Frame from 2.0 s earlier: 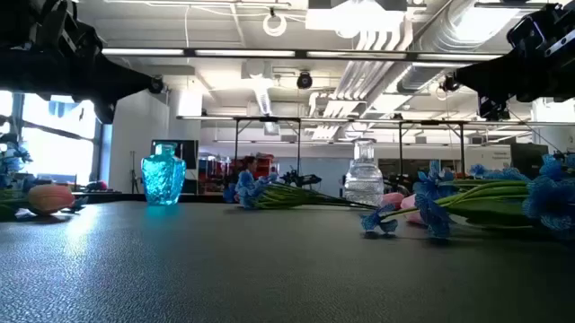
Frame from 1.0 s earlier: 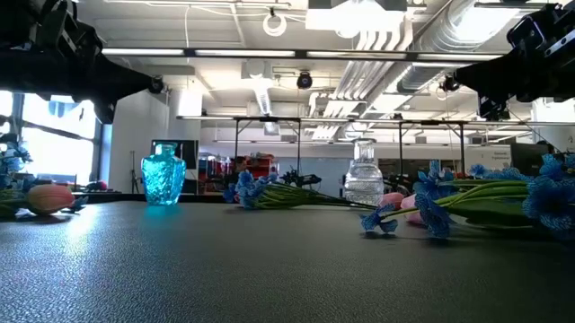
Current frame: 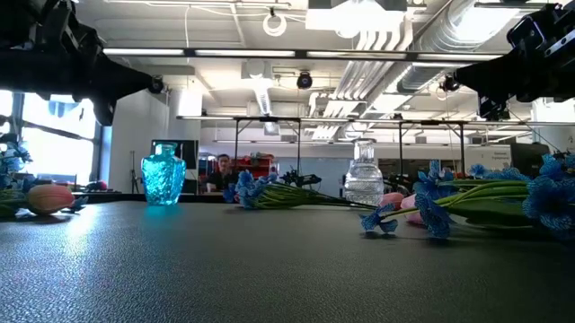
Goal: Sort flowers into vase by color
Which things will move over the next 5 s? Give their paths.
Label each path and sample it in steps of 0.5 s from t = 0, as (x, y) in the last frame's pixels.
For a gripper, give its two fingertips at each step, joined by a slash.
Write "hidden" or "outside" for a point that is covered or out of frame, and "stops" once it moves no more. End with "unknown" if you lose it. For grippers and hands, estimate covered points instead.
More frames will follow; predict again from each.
pink tulip: (38, 200) (38, 200) (38, 200) (38, 200) (37, 200) (43, 177) (86, 119) (180, 58) (193, 55) (177, 56) (173, 63)
left gripper: (154, 83)/(152, 78) (158, 48)/(146, 44) (162, 92)/(101, 90) (2, 135)/(0, 126) (0, 190)/(0, 184) (0, 167)/(0, 163) (50, 103)/(49, 100) (173, 42)/(170, 41) (196, 40)/(192, 40) (180, 38)/(175, 38) (178, 44)/(174, 43)

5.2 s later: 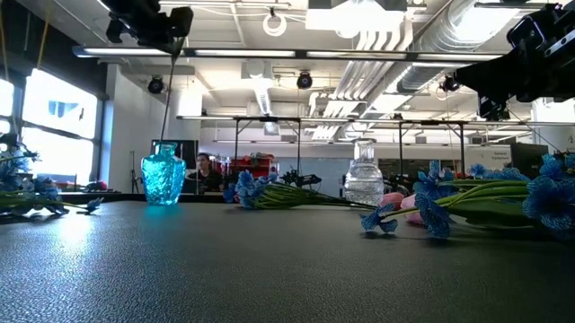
pink tulip: (172, 72) (179, 101) (158, 108) stops
blue flower bunch: (490, 196) (490, 196) (490, 196) (490, 196) (490, 196) (490, 196) (490, 196) (490, 196) (490, 195) (497, 181) (488, 144)
left gripper: (178, 53)/(173, 52) (179, 51)/(166, 53) (176, 24)/(161, 30) (224, 54)/(214, 56) (272, 83)/(267, 81) (311, 108)/(310, 103) (312, 111)/(310, 107) (312, 107)/(310, 102) (312, 106)/(310, 100) (312, 105)/(310, 100) (305, 99)/(303, 94)
right gripper: (453, 76)/(455, 72) (453, 76)/(455, 72) (453, 76)/(455, 72) (452, 76)/(454, 71) (452, 76)/(454, 71) (457, 62)/(459, 57) (476, 4)/(480, 1) outside outside outside outside

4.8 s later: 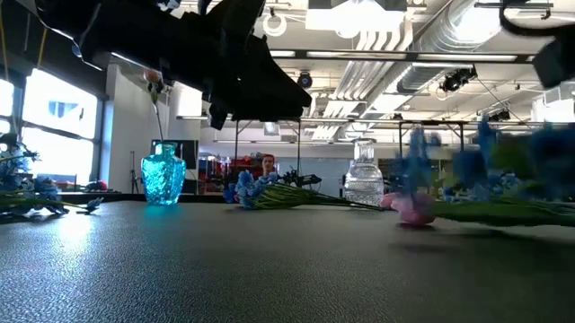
blue flower bunch: (506, 161) (461, 118) (416, 75) (381, 41) (369, 70) (358, 103) (359, 102) stops
pink tulip: (445, 205) (445, 205) (445, 205) (445, 205) (445, 205) (445, 205) (445, 205) (445, 205) (445, 205) (435, 193) (413, 116)
left gripper: (312, 105)/(310, 100) (295, 89)/(293, 84) (278, 74)/(276, 68) (264, 61)/(262, 56) (266, 63)/(264, 58) (266, 63)/(264, 58) (267, 62)/(265, 57) (268, 62)/(267, 57) (269, 61)/(268, 56) (269, 61)/(268, 56) (276, 48)/(275, 42)
right gripper: outside outside outside (374, 60)/(376, 55) (362, 95)/(364, 91) (354, 113)/(357, 107) (383, 145)/(387, 140) (413, 177)/(417, 174) (442, 209)/(447, 207) (443, 197)/(448, 196) (409, 78)/(414, 77)

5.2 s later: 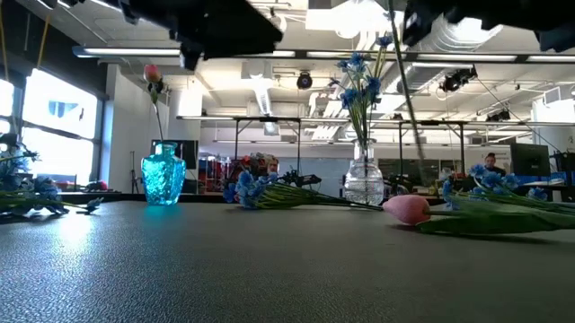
pink tulip: (402, 67) (395, 71) (388, 75) (377, 62) (301, 39) (188, 37) (152, 45) (160, 55) (174, 70) (185, 92) (193, 105)
left gripper: (281, 39)/(279, 32) (324, 23)/(316, 19) (366, 8)/(354, 5) (377, 13)/(369, 10) (310, 26)/(307, 23) (195, 22)/(190, 22) (157, 36)/(151, 35) (163, 49)/(158, 49) (176, 65)/(171, 65) (181, 78)/(173, 79) (186, 60)/(174, 63)
right gripper: (386, 2)/(391, 0) (382, 1)/(387, 0) (377, 0)/(383, 0) (368, 3)/(373, 1) (374, 4)/(378, 1) (400, 0)/(405, 0) (387, 0)/(393, 0) (381, 0)/(386, 0) (379, 1)/(384, 0) (380, 14)/(389, 4) (397, 57)/(411, 32)

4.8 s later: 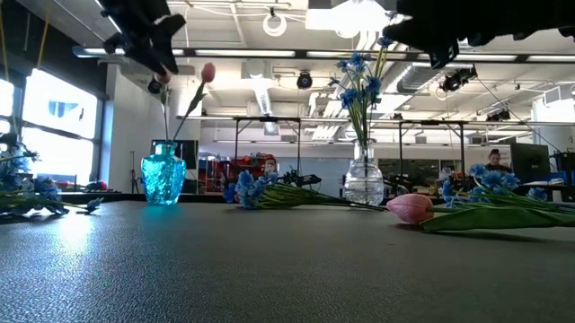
blue flower bunch: (503, 192) (503, 192) (503, 192) (503, 193) (503, 194) (499, 194) (493, 193) (486, 193) (483, 192) (404, 181) (377, 193)
left gripper: (177, 74)/(165, 75) (206, 52)/(195, 57) (236, 59)/(227, 67) (252, 84)/(243, 90) (269, 110)/(259, 113) (275, 119)/(266, 121) (273, 116)/(267, 121) stops
right gripper: (382, 33)/(396, 9) (435, 104)/(440, 83) (484, 163)/(474, 150) (493, 181)/(481, 172) (501, 199)/(487, 194) (505, 207)/(494, 203) (504, 207)/(501, 205) (504, 207)/(508, 206) (510, 207)/(516, 206) (429, 190)/(435, 190) (427, 182)/(421, 179)

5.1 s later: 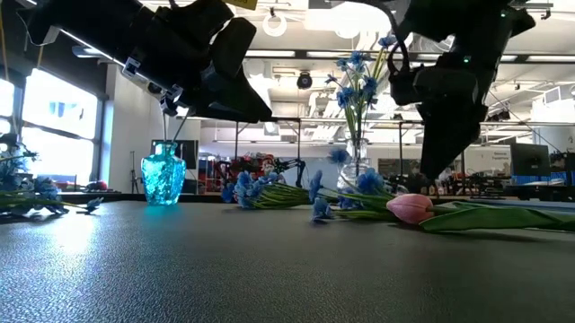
blue flower bunch: (376, 197) (376, 197) (372, 190) (385, 136) (410, 54) (411, 31) (412, 39) (397, 42) (389, 51) (388, 52) (394, 38)
left gripper: (272, 114)/(269, 120) (273, 117)/(257, 124) (272, 118)/(254, 125) (295, 96)/(280, 105) (335, 58)/(325, 69) (404, 4)/(391, 27) (439, 27)/(424, 46) (423, 57)/(420, 63) (413, 69)/(410, 76) (405, 83)/(401, 99) (373, 108)/(365, 166)
right gripper: (431, 181)/(423, 178) (433, 209)/(420, 205) (424, 206)/(424, 205) (415, 135)/(422, 135) (408, 23)/(415, 23) (406, 0)/(412, 0) (407, 0)/(413, 0) (394, 6)/(399, 3) (385, 18)/(390, 14) (383, 9)/(389, 5) (390, 7)/(398, 7)

